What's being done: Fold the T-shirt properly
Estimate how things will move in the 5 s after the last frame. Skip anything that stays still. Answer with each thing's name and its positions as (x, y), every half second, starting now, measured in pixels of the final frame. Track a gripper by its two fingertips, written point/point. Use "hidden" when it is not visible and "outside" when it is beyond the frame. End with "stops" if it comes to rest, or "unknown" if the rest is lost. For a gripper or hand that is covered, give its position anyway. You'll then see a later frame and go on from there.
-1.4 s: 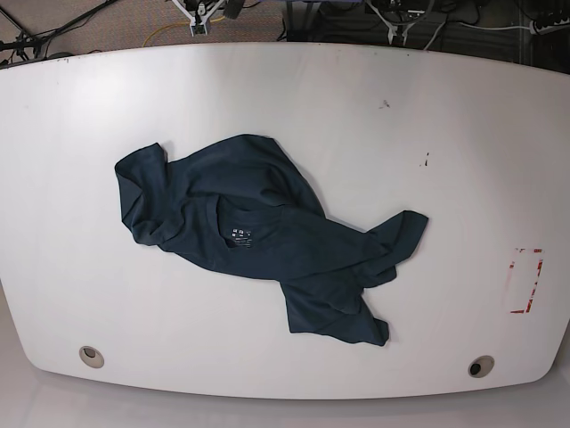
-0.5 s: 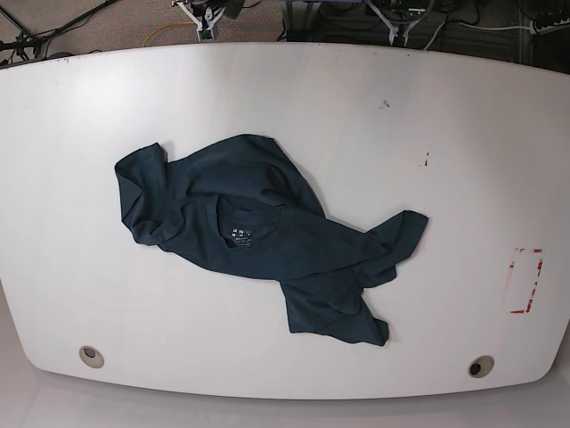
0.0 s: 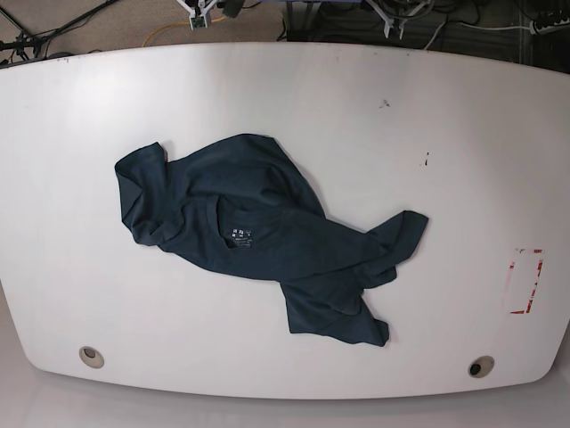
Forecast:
robot's left gripper: (398, 8)/(374, 5) (410, 7)/(385, 3) outside (451, 0)/outside (473, 17)/(442, 10) (471, 41)/(440, 34) (474, 60)/(432, 55) (472, 72)/(427, 70) (488, 85)/(443, 84) stops
robot's right gripper: (221, 5)/(212, 6) outside outside outside outside (192, 49)/(179, 50) (190, 132)/(178, 135) (197, 190)/(172, 202) (268, 198)/(246, 221) (323, 205)/(307, 230) (317, 209)/(303, 233)

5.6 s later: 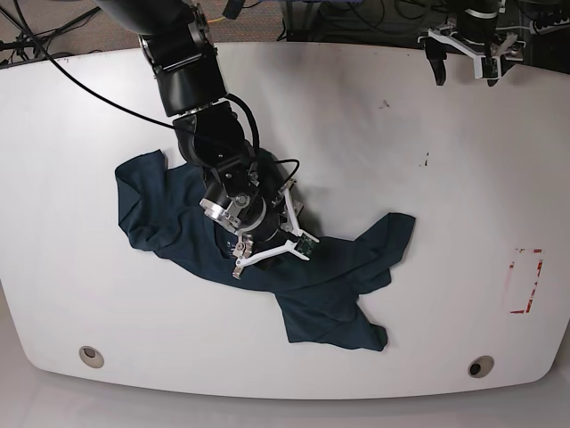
dark blue T-shirt: (263, 245) (263, 247) (263, 247) (263, 247) (263, 247) (261, 249) (253, 257) (245, 266) (253, 292) (258, 300) (260, 293)
robot's left gripper: (491, 88)/(446, 87) (492, 95)/(447, 95) (492, 98)/(447, 98) (491, 98)/(446, 98) (491, 99)/(447, 99) (492, 105)/(447, 105) (442, 136)/(395, 128) (418, 180)/(371, 169) (407, 231)/(359, 215) (347, 254)/(304, 242) (315, 254)/(275, 246)
robot's right gripper: (294, 238)/(279, 261) (293, 239)/(277, 262) (288, 243)/(273, 266) (290, 250)/(284, 260) (292, 246)/(285, 255) (287, 260)/(286, 262) (275, 298)/(274, 300) (242, 374)/(241, 376) outside outside outside

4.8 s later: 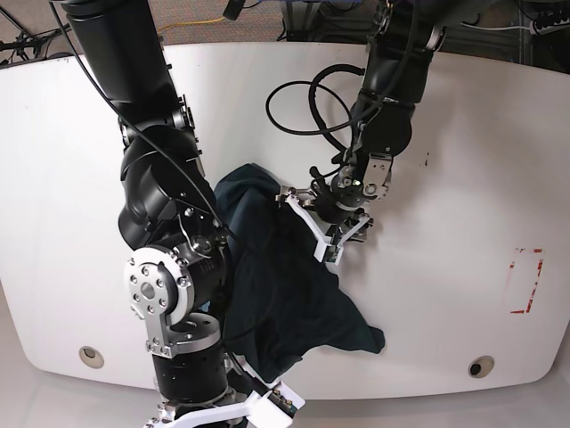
dark blue T-shirt: (258, 299) (263, 285) (269, 267) (284, 225) (300, 198) (308, 208) (319, 221) (326, 221) (330, 220) stops
robot's left gripper: (326, 252)/(285, 242) (300, 246)/(296, 245) (350, 223)/(349, 223) (377, 172)/(376, 171) (413, 150)/(412, 150) (415, 179)/(414, 178) (418, 183)/(417, 183) (426, 177)/(425, 177) (436, 179)/(436, 179) stops
robot's right gripper: outside outside outside (108, 359)/(106, 360) (124, 308)/(122, 309) (176, 330)/(174, 331) (189, 359)/(188, 360) (194, 318)/(165, 323) (176, 274)/(148, 277) (174, 242)/(148, 243) (191, 234)/(167, 233)

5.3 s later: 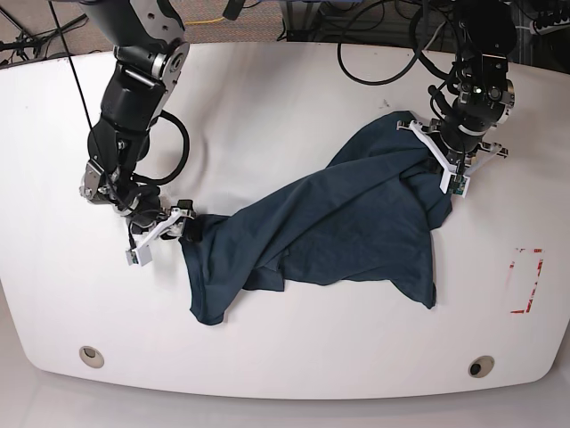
dark blue T-shirt: (331, 219) (327, 219) (324, 216) (321, 211) (319, 208) (319, 208) (319, 208) (319, 206) (324, 199) (318, 217) (301, 251)
robot's left gripper: (437, 179)/(436, 179) (436, 179)/(435, 179) (438, 185)/(416, 179) (492, 192)/(450, 180) (493, 219)/(455, 219) (465, 223)/(430, 224) (444, 228)/(419, 227) (433, 222)/(433, 222) (474, 227)/(473, 227) (515, 244)/(514, 244) (527, 321)/(526, 321)
robot's right gripper: (196, 240)/(173, 238) (187, 231)/(186, 231) (168, 235)/(166, 235) (167, 233)/(165, 233) (169, 233)/(167, 233) (168, 233)/(166, 233) (167, 233)/(166, 233) (160, 222)/(159, 223) (144, 204)/(142, 205) (119, 230)/(118, 230) (93, 308)/(91, 308)

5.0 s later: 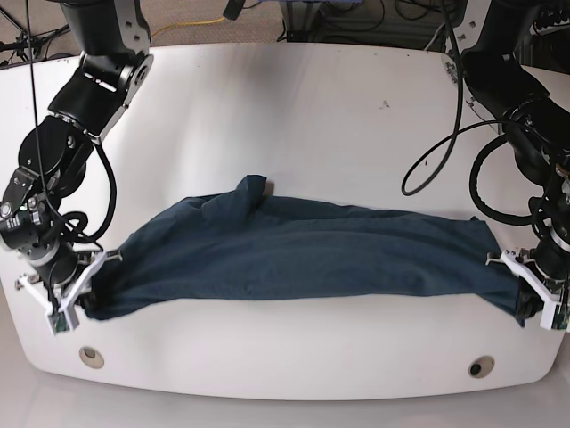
dark blue T-shirt: (301, 251) (307, 304) (313, 301) (300, 232) (307, 195) (303, 199) (301, 206) stops
robot's left gripper: (527, 321)/(526, 321) (562, 381)/(561, 381) (543, 320)/(542, 320) (513, 216)/(512, 216) (527, 156)/(526, 156) (503, 229)/(502, 228) (486, 254)/(485, 254) (498, 259)/(484, 254) (515, 243)/(480, 230) (550, 212)/(515, 206) (528, 188)/(496, 184)
robot's right gripper: (93, 308)/(91, 308) (66, 397)/(64, 397) (79, 330)/(78, 330) (105, 235)/(103, 236) (113, 152)/(111, 152) (113, 206)/(111, 206) (131, 235)/(121, 234) (127, 198)/(99, 198) (136, 156)/(112, 153) (169, 163)/(146, 161) (164, 154)/(161, 153)

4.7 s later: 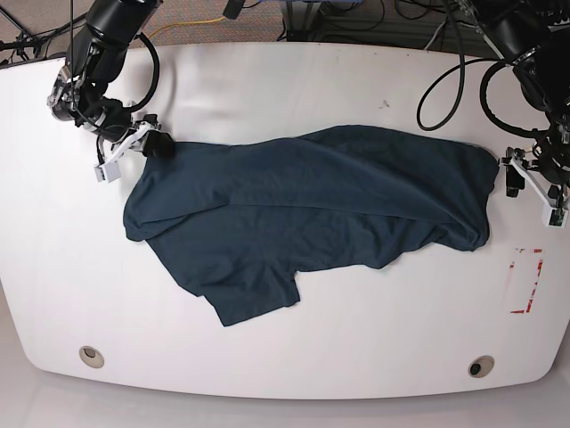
dark blue T-shirt: (301, 208) (300, 207) (299, 206) (298, 202) (301, 193) (305, 201) (304, 240) (303, 278) (207, 292) (124, 299) (112, 287)
robot's left gripper: (547, 208)/(512, 202) (510, 178)/(478, 171) (503, 171)/(472, 164) (487, 168)/(486, 168) (508, 175)/(507, 174) (540, 202)/(539, 202) (523, 296)/(522, 295) (544, 370)/(543, 370) outside outside (568, 361)/(568, 362)
robot's right gripper: (168, 157)/(158, 156) (163, 154)/(161, 153) (163, 153)/(161, 153) (156, 150)/(154, 150) (148, 133)/(145, 134) (131, 150)/(128, 151) (97, 225)/(94, 226) (67, 310)/(65, 311) (21, 426)/outside (13, 410)/(11, 411) (36, 403)/(33, 404)

